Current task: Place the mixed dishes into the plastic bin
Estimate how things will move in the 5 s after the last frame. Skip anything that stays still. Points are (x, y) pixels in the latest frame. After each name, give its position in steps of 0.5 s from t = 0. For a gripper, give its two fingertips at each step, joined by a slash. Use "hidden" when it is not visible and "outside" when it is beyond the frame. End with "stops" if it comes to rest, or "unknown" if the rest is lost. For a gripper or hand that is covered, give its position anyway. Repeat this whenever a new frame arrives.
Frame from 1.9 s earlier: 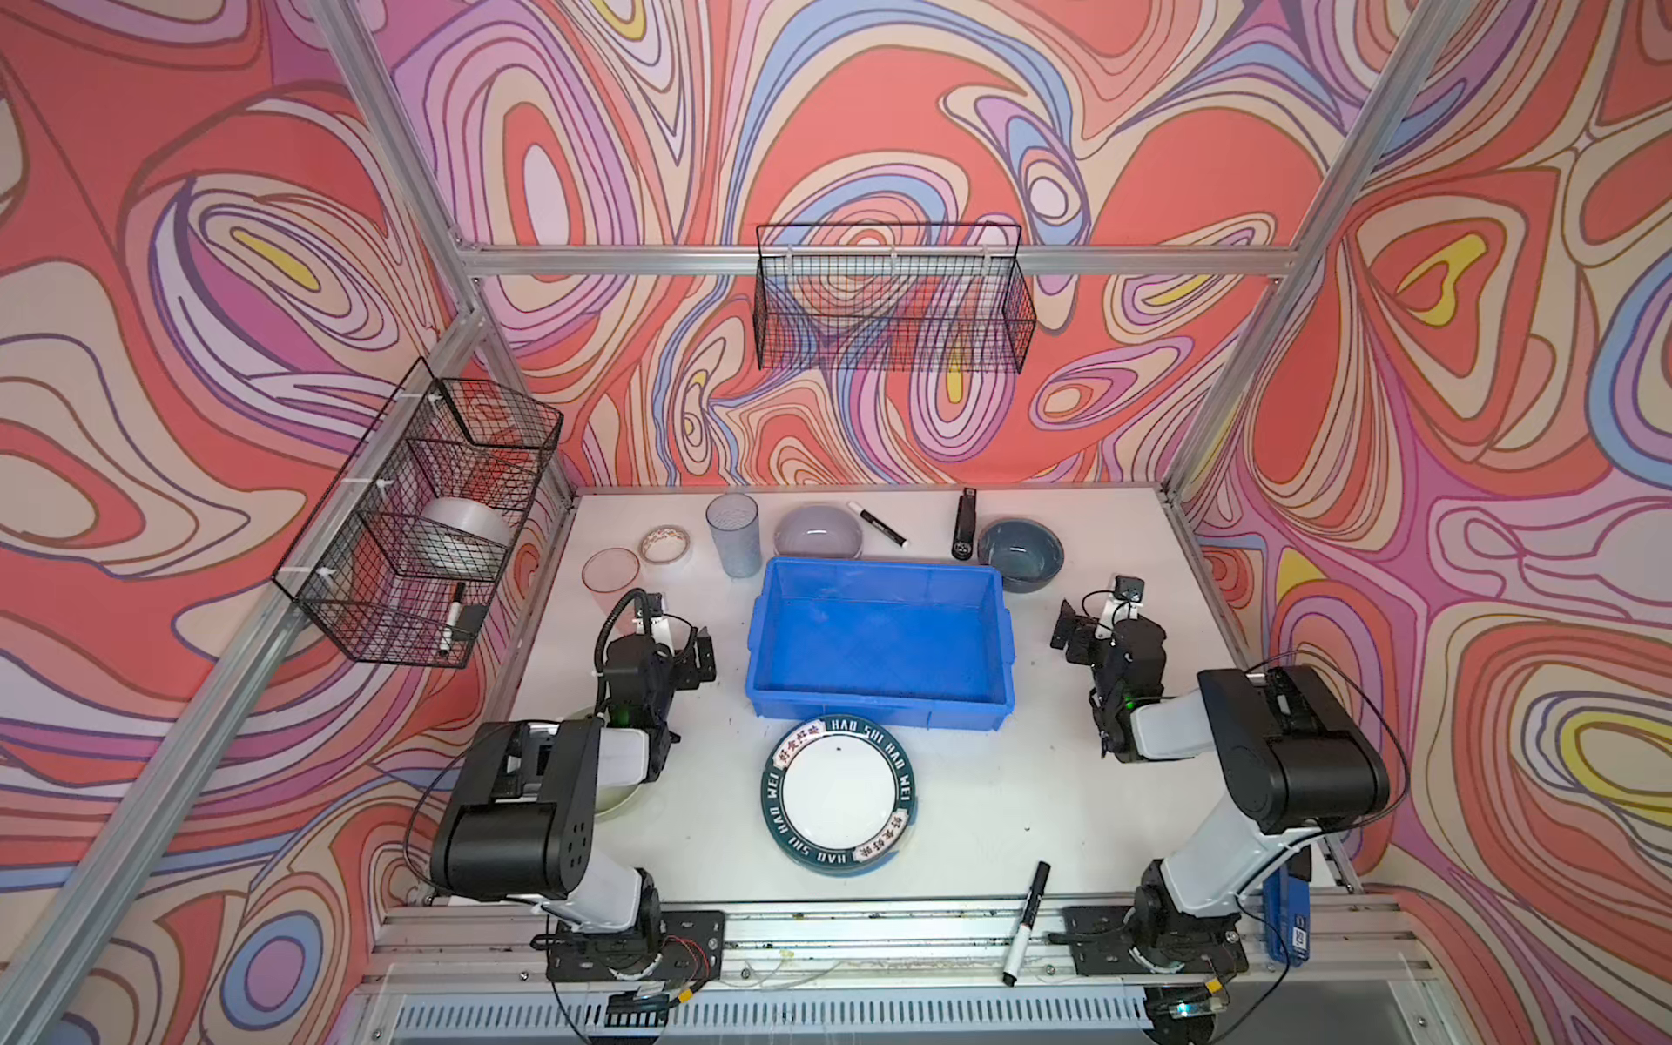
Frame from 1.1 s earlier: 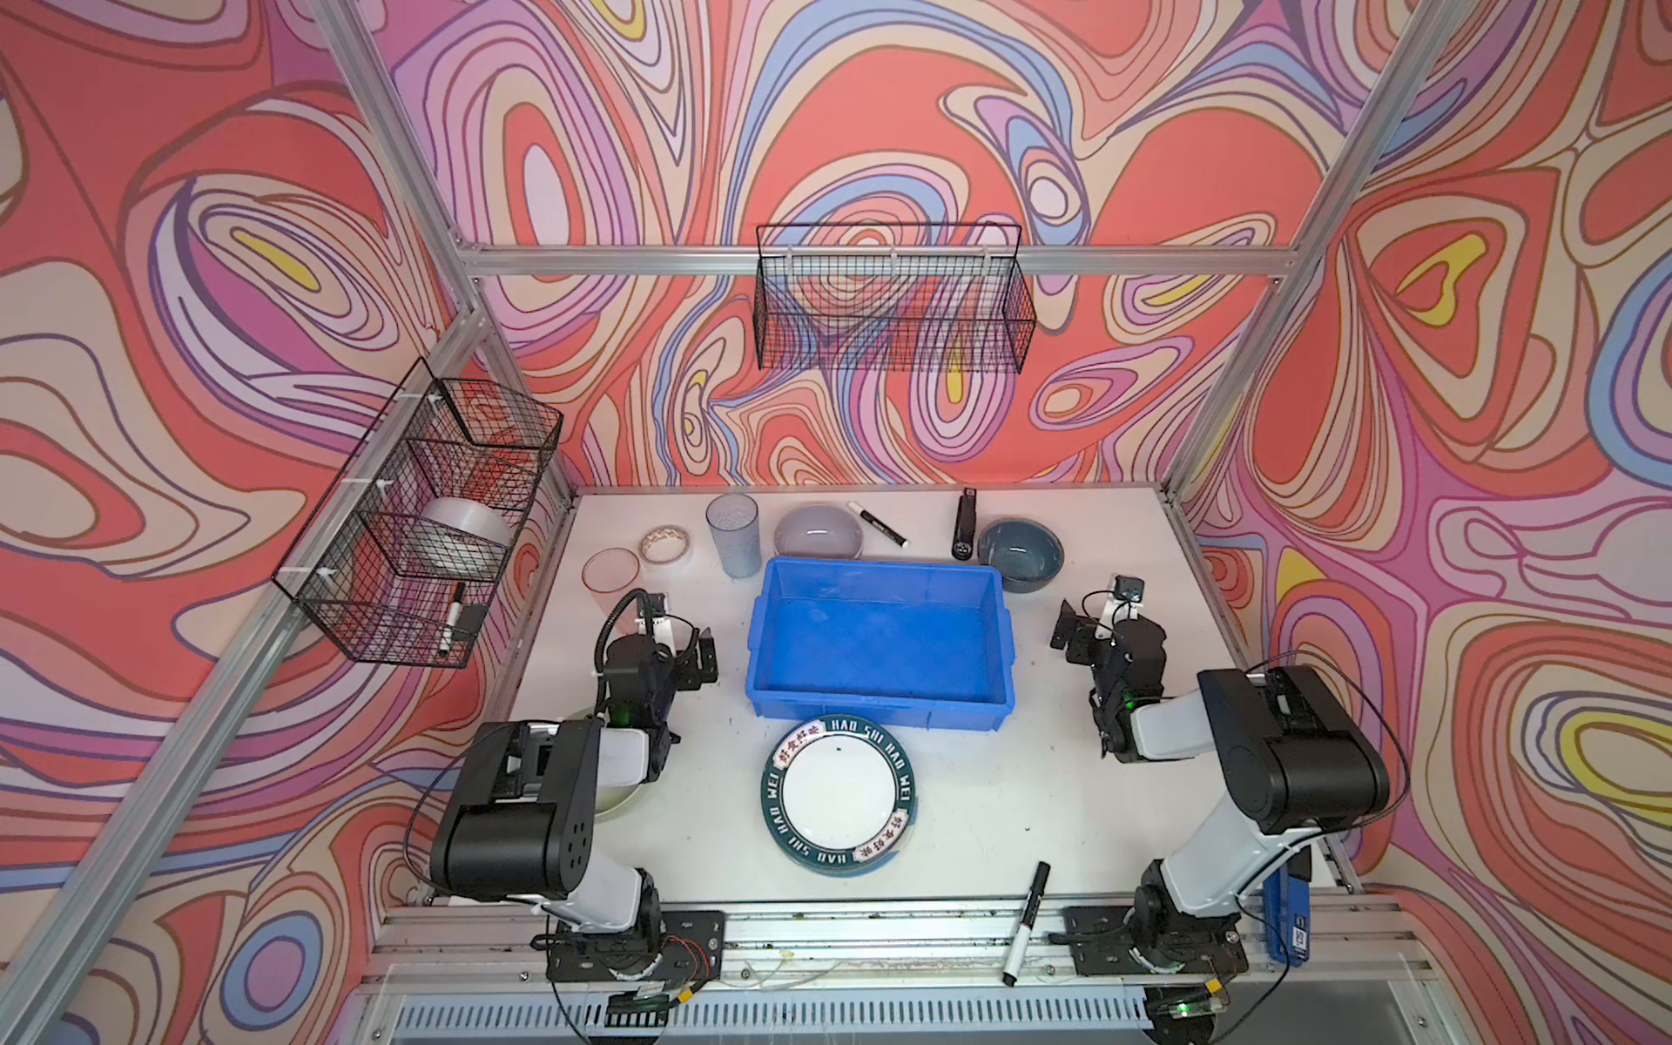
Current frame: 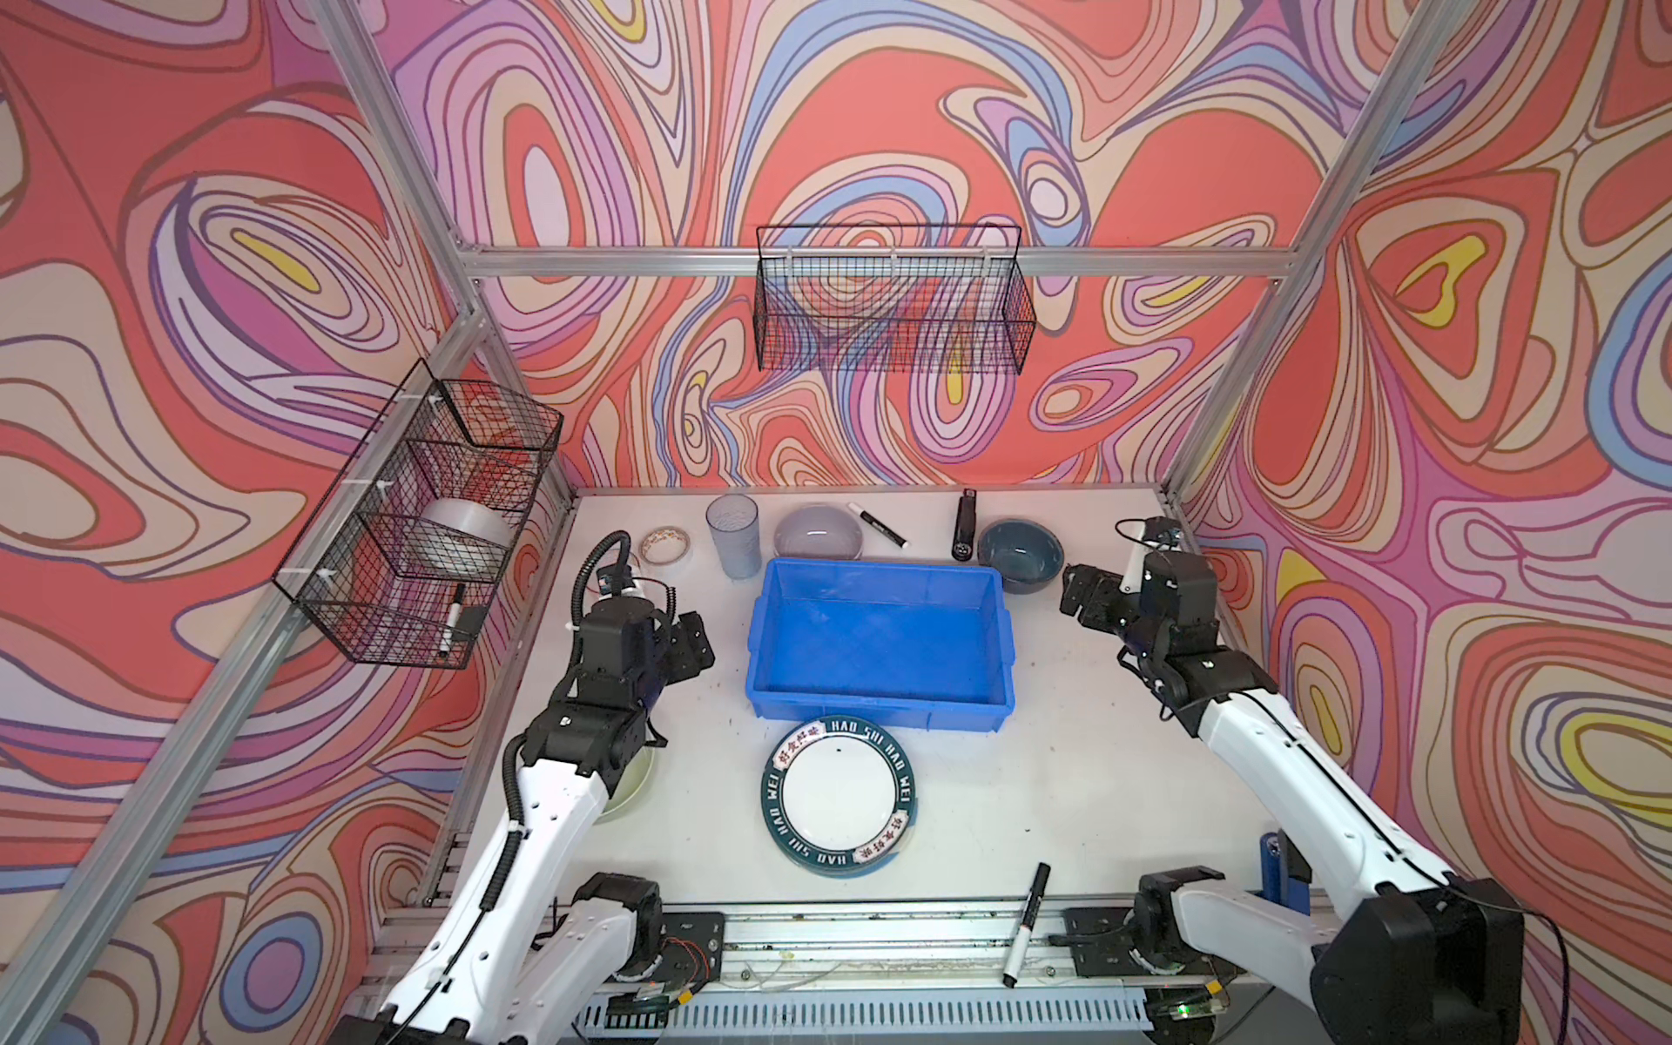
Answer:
robot's left gripper: (645, 635)/(700, 617) (714, 716)/(752, 707) (747, 780)/(769, 776) (752, 790)/(767, 787) (759, 790)/(769, 788) (764, 792)/(772, 790) stops
robot's right gripper: (1065, 571)/(1123, 586) (960, 668)/(998, 666) (924, 754)/(949, 750) (907, 770)/(929, 767) (907, 776)/(924, 774) (904, 782)/(919, 780) (902, 782)/(914, 780) (902, 776)/(913, 775) (902, 778)/(912, 777) (898, 770)/(908, 769) (890, 772)/(900, 771)

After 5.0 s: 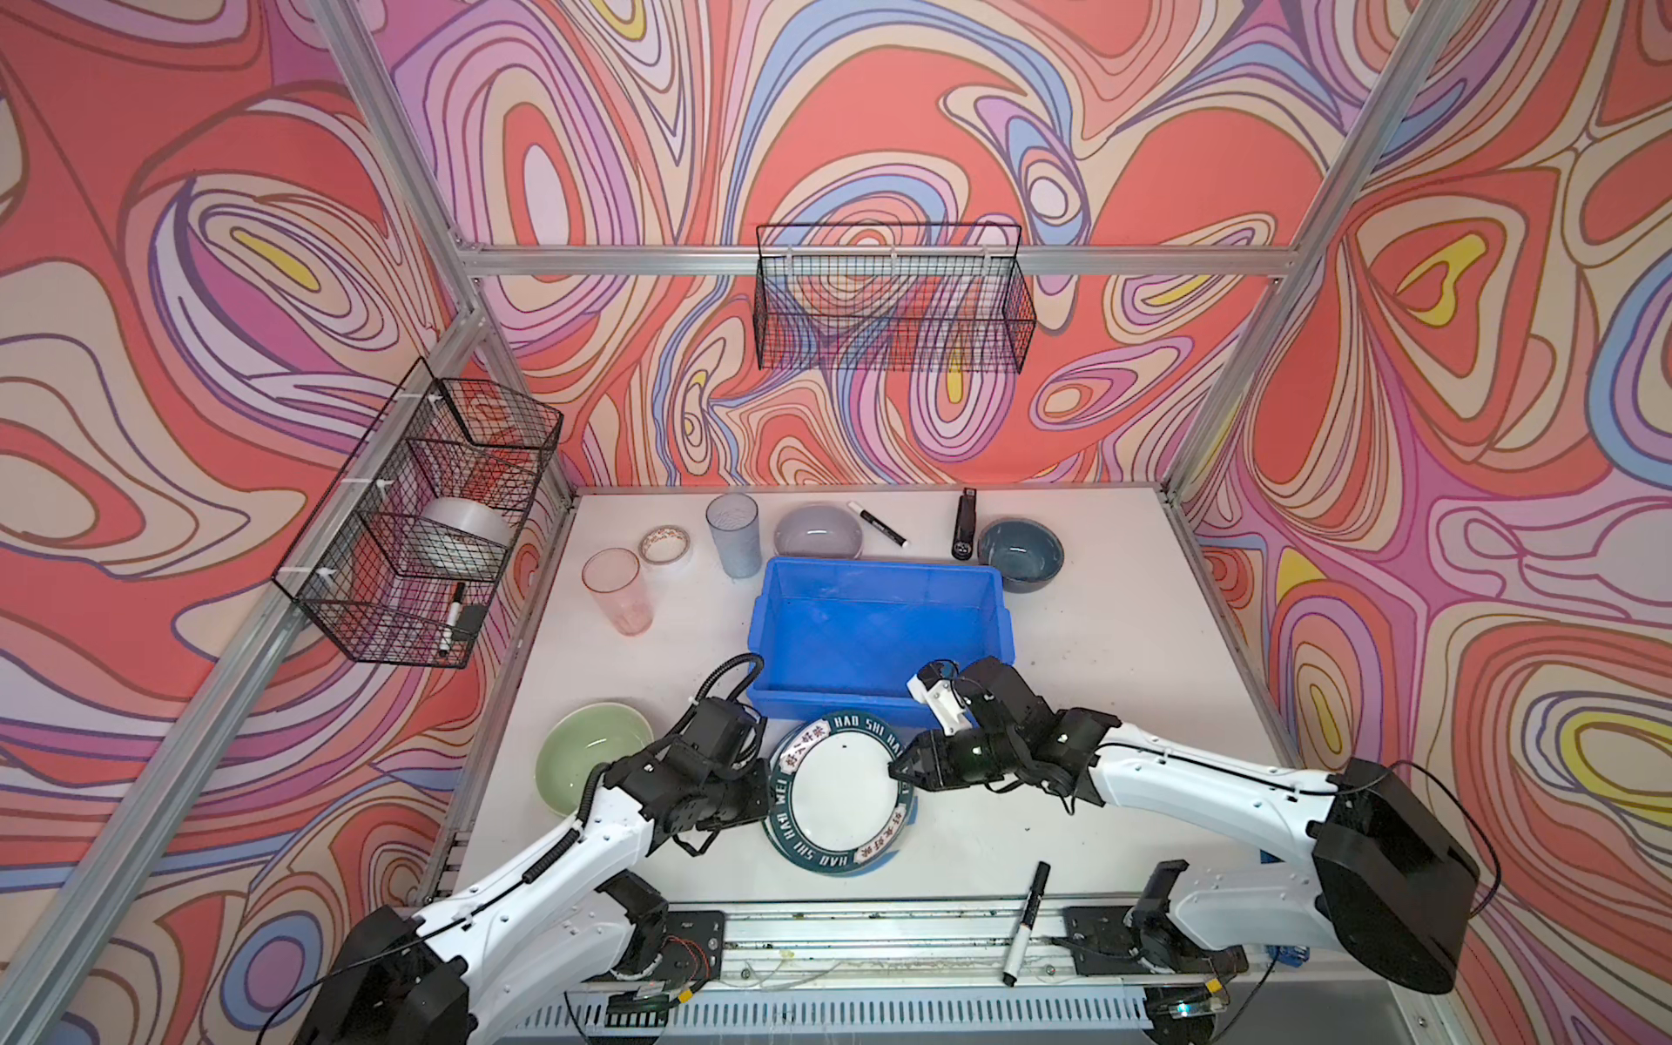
white plate with dark green lettered rim: (839, 792) (846, 797) (848, 797) (849, 797) (849, 797) (847, 797) (844, 797) (842, 797) (840, 793) (847, 761) (874, 653)
robot's left gripper: (771, 798)/(777, 797) (773, 802)/(779, 801) (775, 801)/(780, 800) (775, 800)/(780, 799) (775, 800)/(780, 799) (774, 800)/(778, 798) (774, 800)/(779, 799) (771, 801)/(777, 800) (759, 768)/(777, 763) (738, 715)/(768, 708) (730, 675)/(758, 669)
robot's right gripper: (890, 772)/(901, 772) (902, 772)/(920, 769) (910, 773)/(927, 770) (908, 764)/(922, 762) (908, 767)/(921, 765) (902, 766)/(914, 765) (891, 771)/(901, 771) (896, 770)/(900, 771) (898, 772)/(901, 772) (903, 737)/(906, 737) (935, 629)/(938, 629)

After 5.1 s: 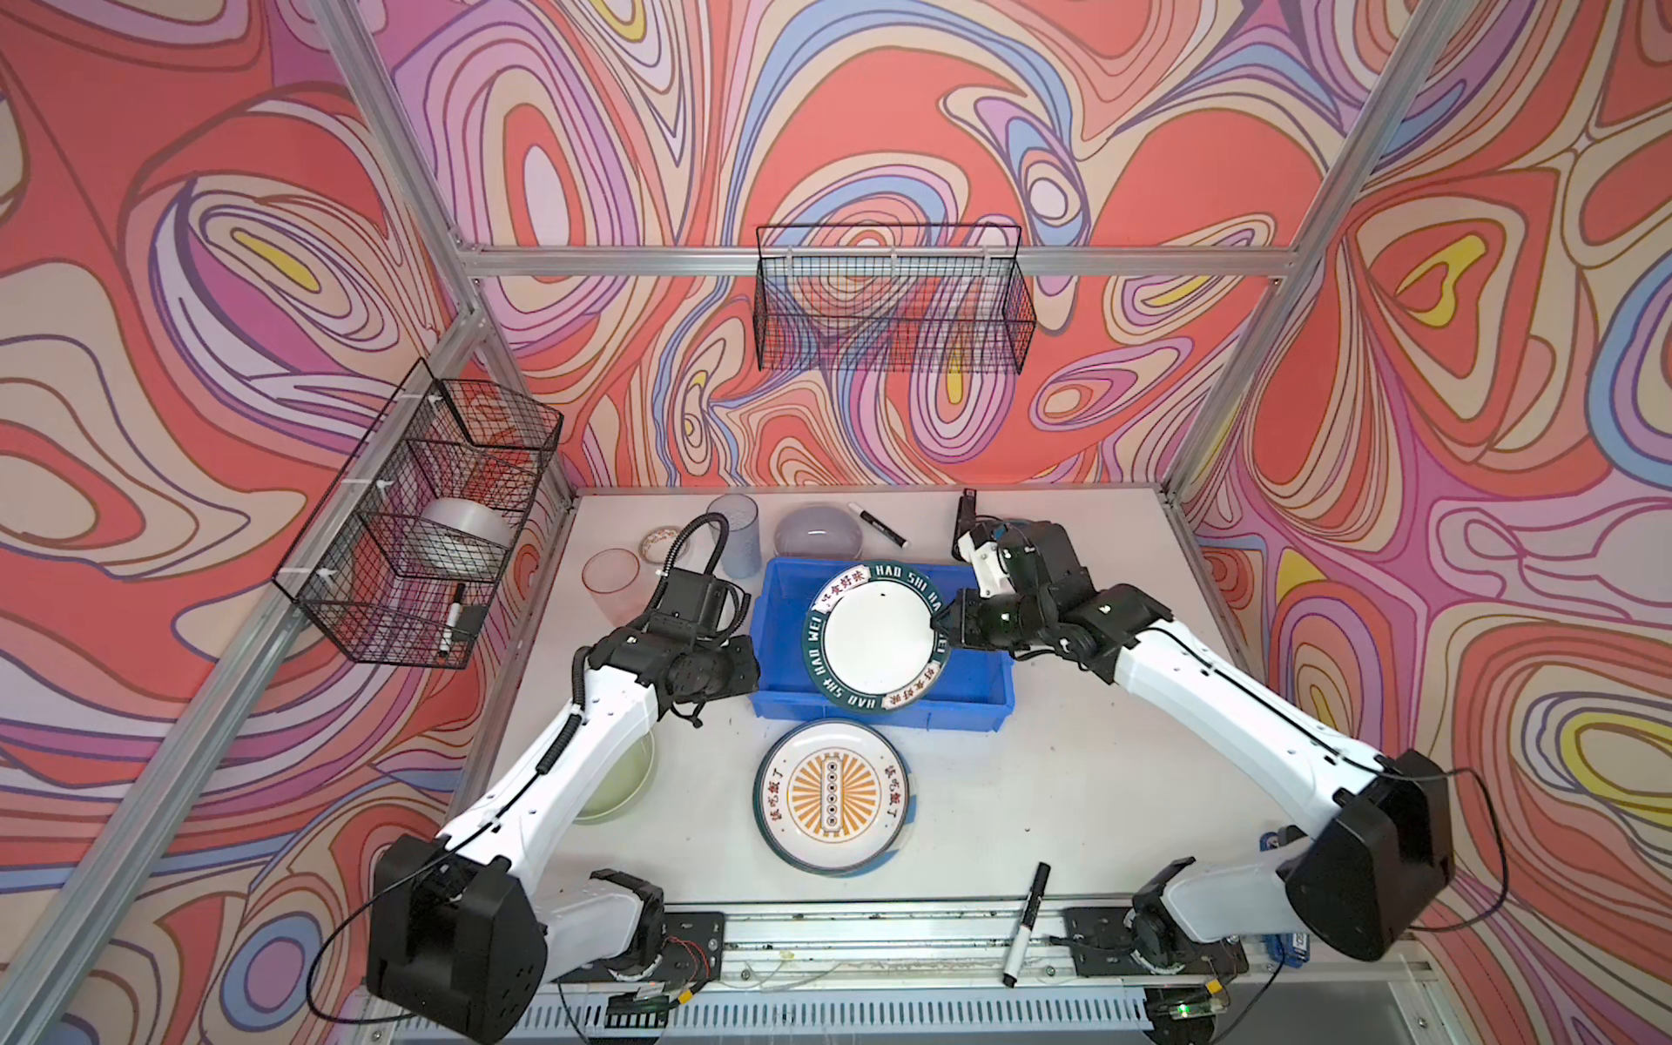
white plate with dark green lettered rim: (878, 637) (862, 619) (849, 632) (839, 645) stops
robot's left gripper: (732, 672)/(759, 667) (748, 663)/(768, 659) (756, 665)/(773, 661) (759, 664)/(773, 661) (759, 664)/(772, 661) (760, 665)/(774, 661) (760, 665)/(775, 661) (754, 657)/(774, 653) (741, 699)/(770, 692) (756, 764)/(780, 759) (760, 782)/(776, 778)
robot's right gripper: (932, 622)/(935, 622) (912, 603)/(915, 603) (895, 619)/(898, 619) (884, 632)/(886, 632) (880, 635)/(889, 638) (874, 637)/(892, 641) (873, 642)/(897, 645) (876, 643)/(909, 645) (884, 627)/(922, 624) (893, 758)/(919, 750) (895, 778)/(915, 774)

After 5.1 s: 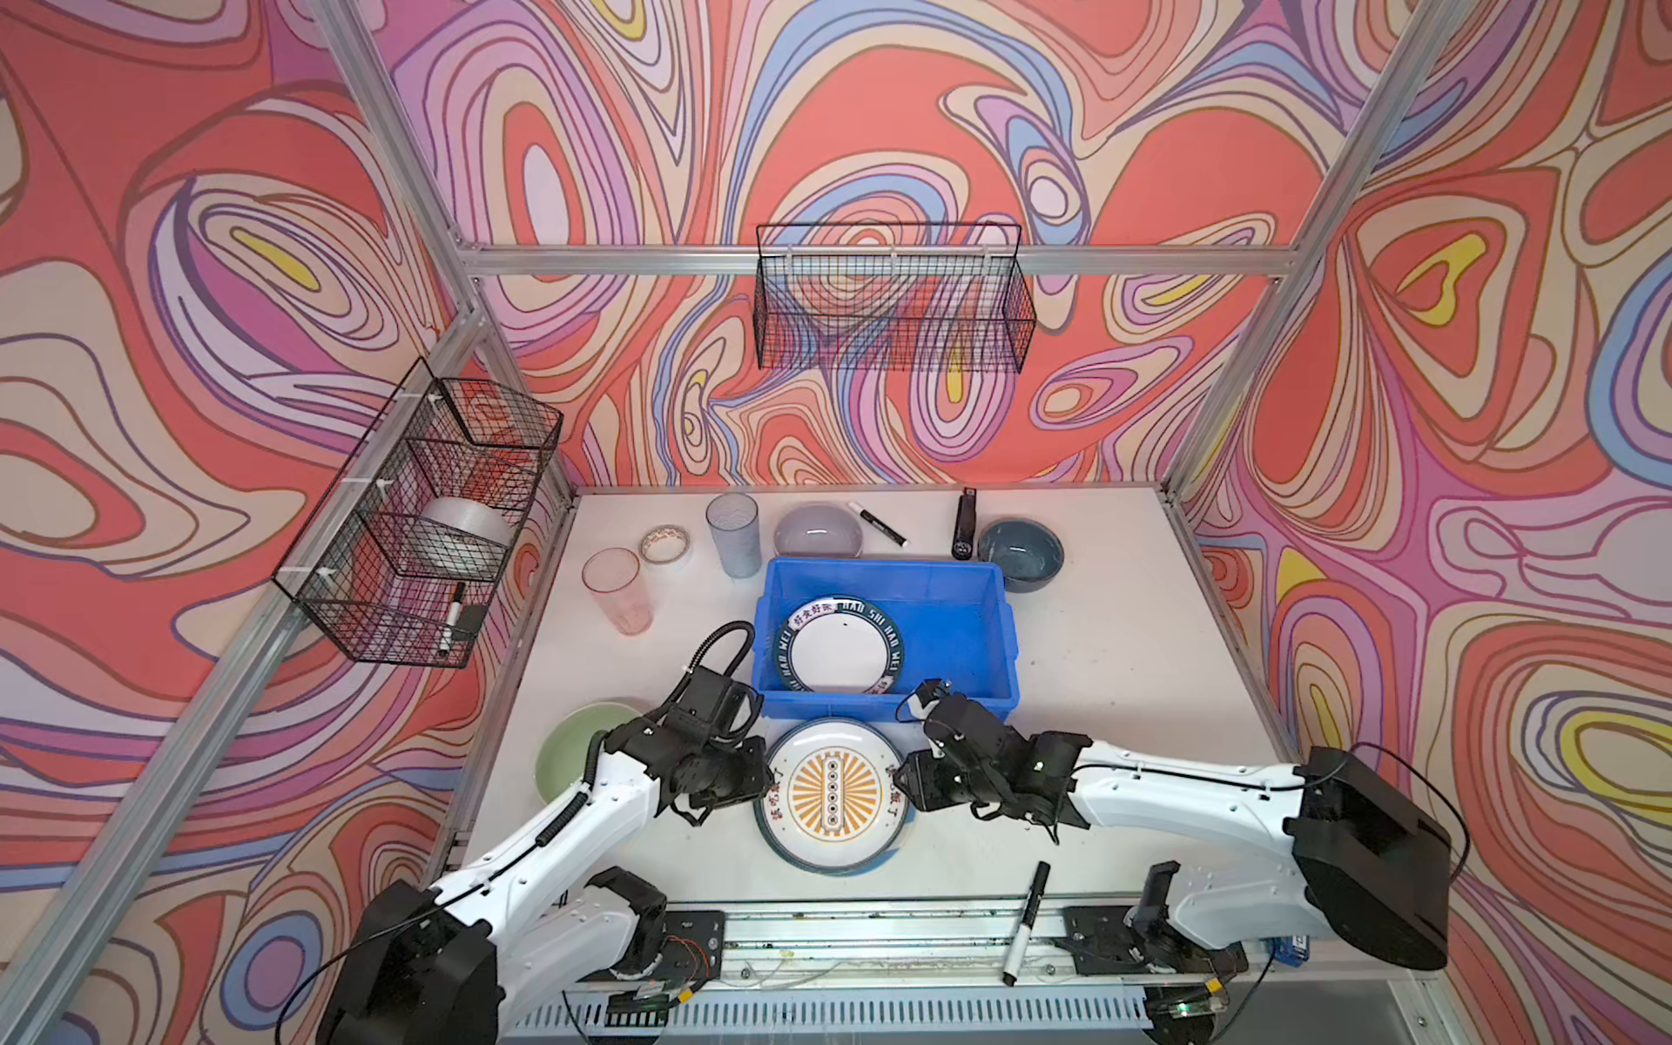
plate with orange sunburst pattern: (833, 794) (833, 794) (827, 792) (817, 796) (815, 797) (815, 799) (818, 796) (822, 792) (825, 785) (848, 723) (873, 627)
robot's left gripper: (760, 783)/(775, 779) (762, 784)/(773, 781) (764, 784)/(775, 781) (769, 784)/(779, 782) (732, 779)/(753, 773) (743, 793)/(757, 789) (750, 798)/(762, 795) (754, 800)/(767, 796) (756, 772)/(777, 765) (737, 699)/(768, 692) (731, 665)/(758, 660)
robot's right gripper: (895, 780)/(914, 776) (895, 779)/(907, 777) (892, 770)/(901, 768) (876, 768)/(885, 766) (877, 768)/(885, 767) (874, 772)/(883, 770) (867, 764)/(879, 762) (865, 767)/(872, 767) (875, 761)/(878, 760) (896, 703)/(899, 703) (931, 605)/(934, 606)

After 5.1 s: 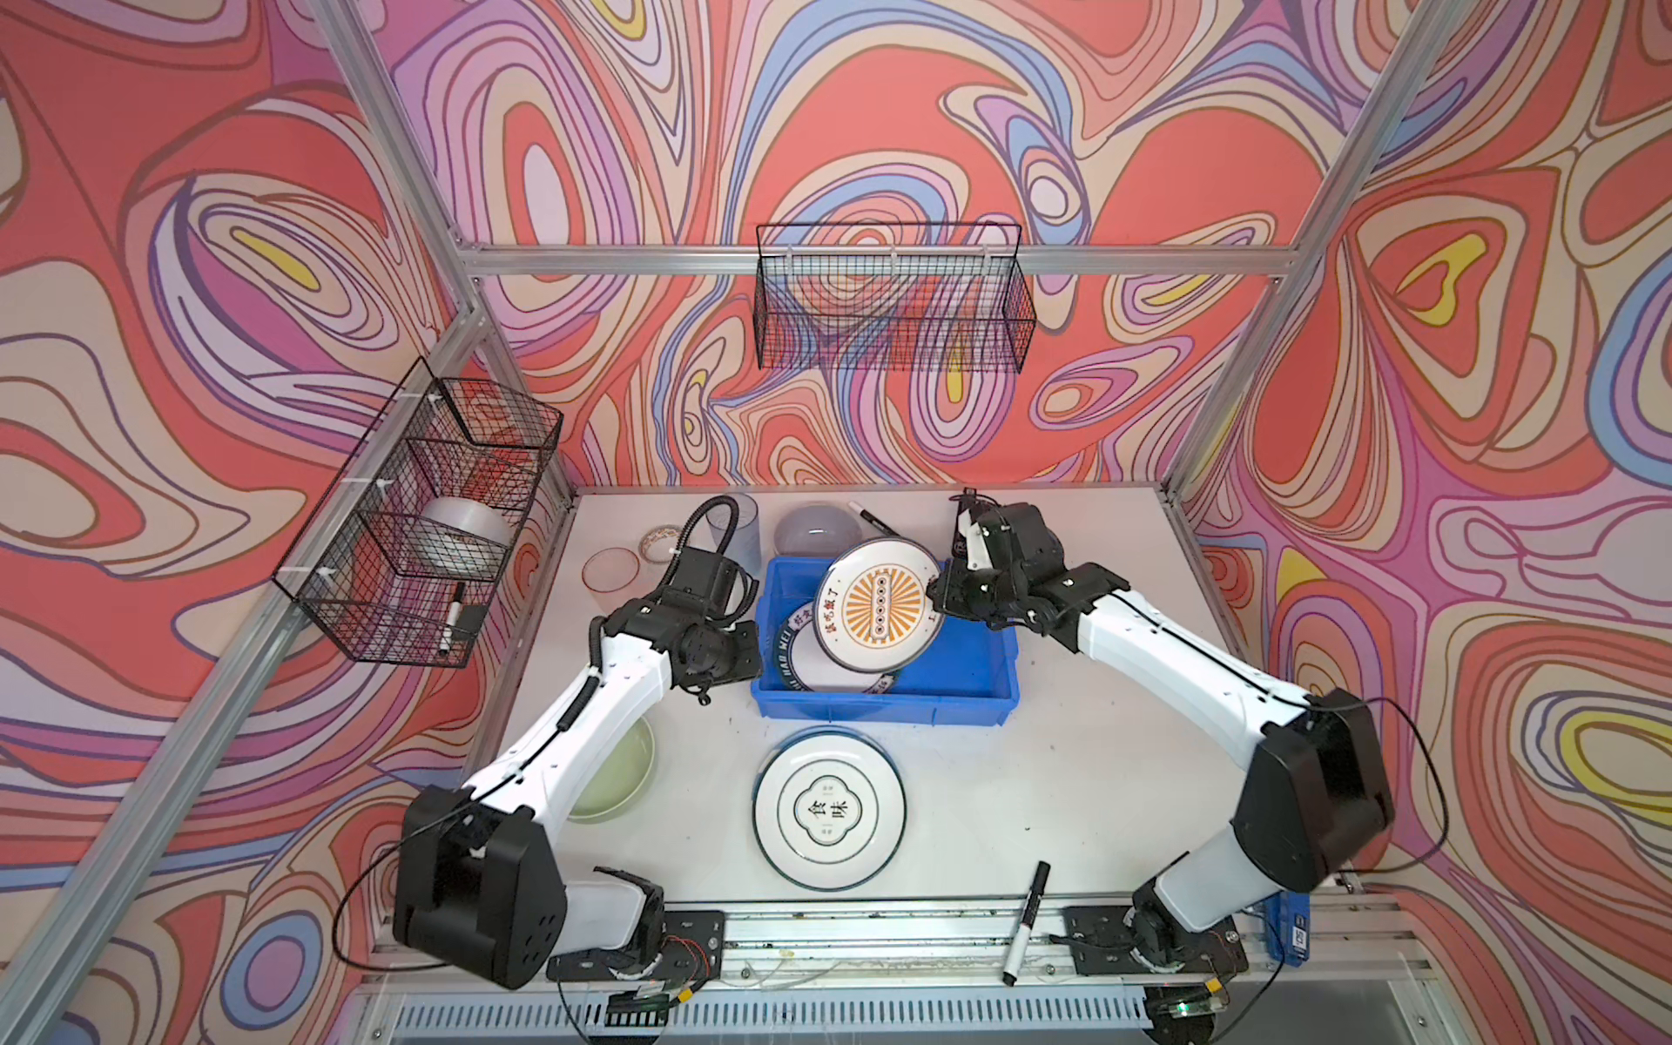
plate with orange sunburst pattern: (878, 606) (853, 616) (844, 631) (847, 642) stops
robot's left gripper: (737, 663)/(762, 658) (752, 658)/(771, 655) (759, 658)/(772, 656) (758, 659)/(771, 657) (759, 659)/(771, 657) (760, 659)/(773, 657) (764, 660)/(777, 658) (757, 662)/(781, 657) (736, 680)/(769, 675) (745, 770)/(771, 766) (752, 801)/(768, 798)
robot's right gripper: (927, 591)/(930, 592) (896, 593)/(898, 593) (887, 617)/(890, 618) (884, 627)/(896, 632) (881, 634)/(908, 639) (868, 644)/(902, 646) (864, 641)/(903, 643) (867, 640)/(909, 640) (901, 621)/(941, 618) (913, 747)/(945, 738) (896, 800)/(920, 795)

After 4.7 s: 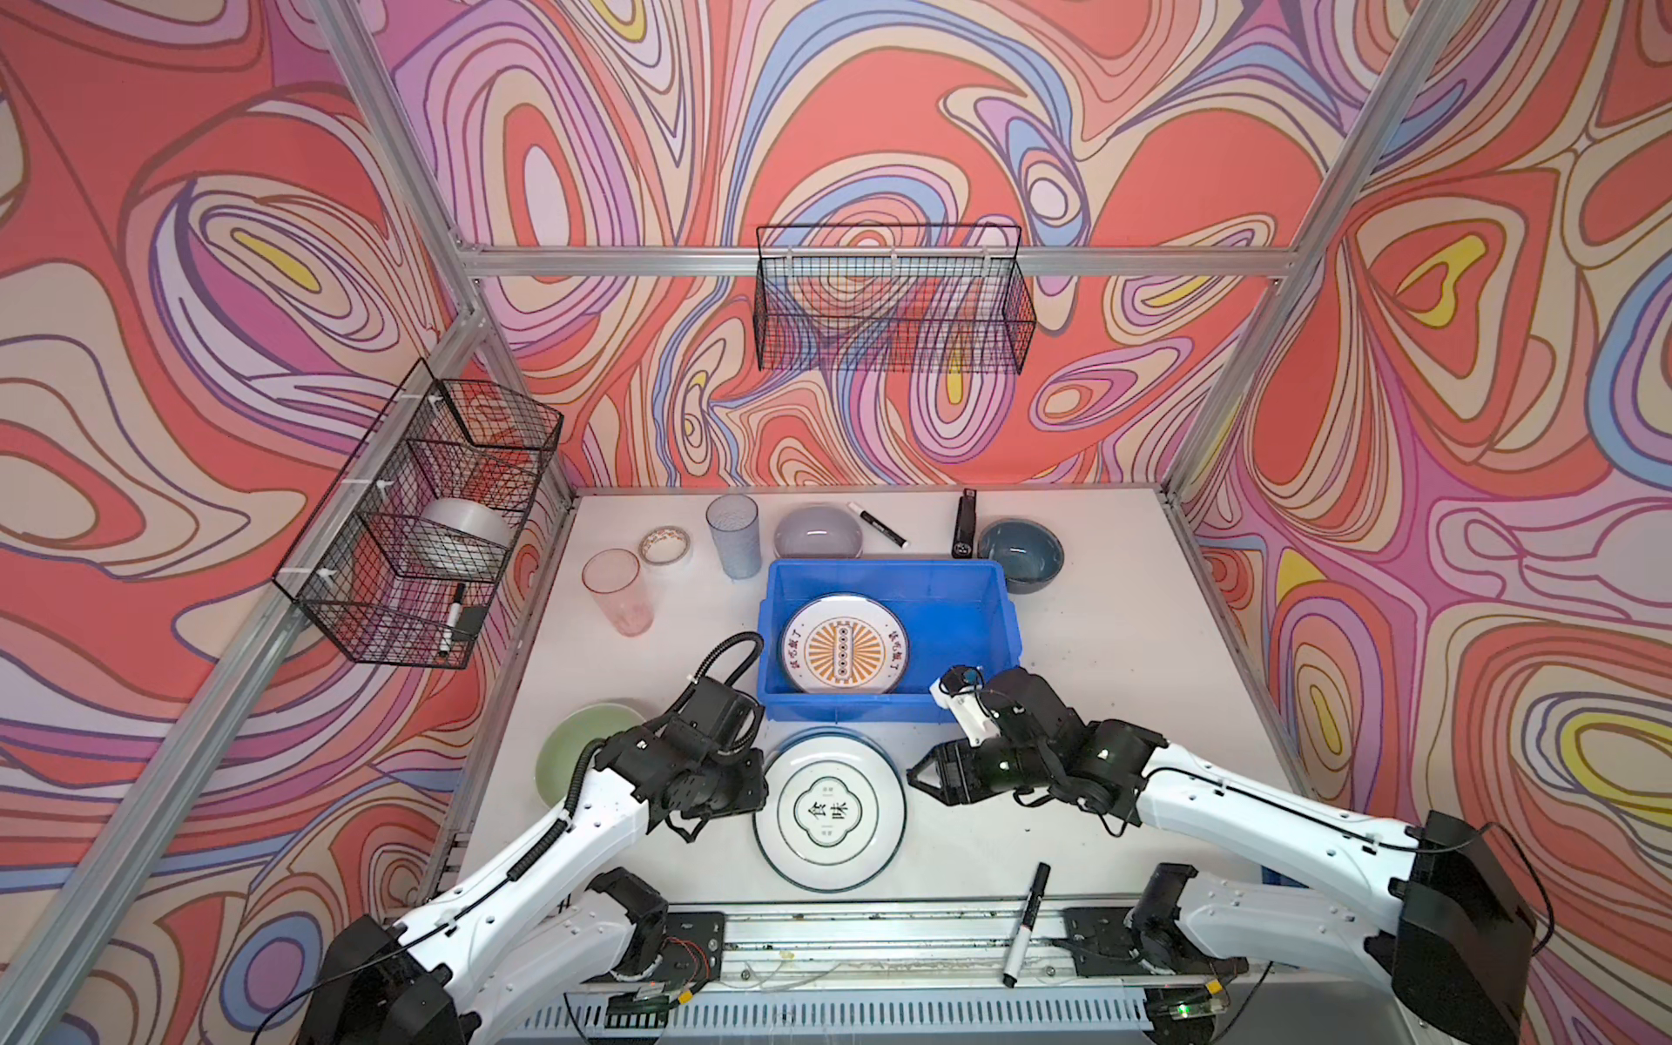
white plate with black characters: (828, 810) (828, 810) (828, 810) (832, 806) (835, 803) (836, 802) (843, 785) (852, 763) (859, 671) (854, 627) (844, 625)
robot's left gripper: (749, 792)/(769, 788) (755, 803)/(767, 800) (757, 808)/(764, 807) (763, 805)/(768, 804) (763, 806)/(768, 805) (764, 808)/(770, 807) (751, 772)/(775, 767) (729, 731)/(758, 725) (743, 690)/(764, 685) (758, 670)/(776, 667) (761, 671)/(776, 668)
robot's right gripper: (910, 778)/(936, 770) (894, 797)/(916, 793) (892, 798)/(910, 796) (892, 797)/(905, 796) (883, 791)/(895, 790) (881, 787)/(887, 787) (902, 790)/(904, 790) (903, 740)/(906, 740) (916, 647)/(920, 647) (900, 610)/(903, 610) (885, 618)/(889, 618)

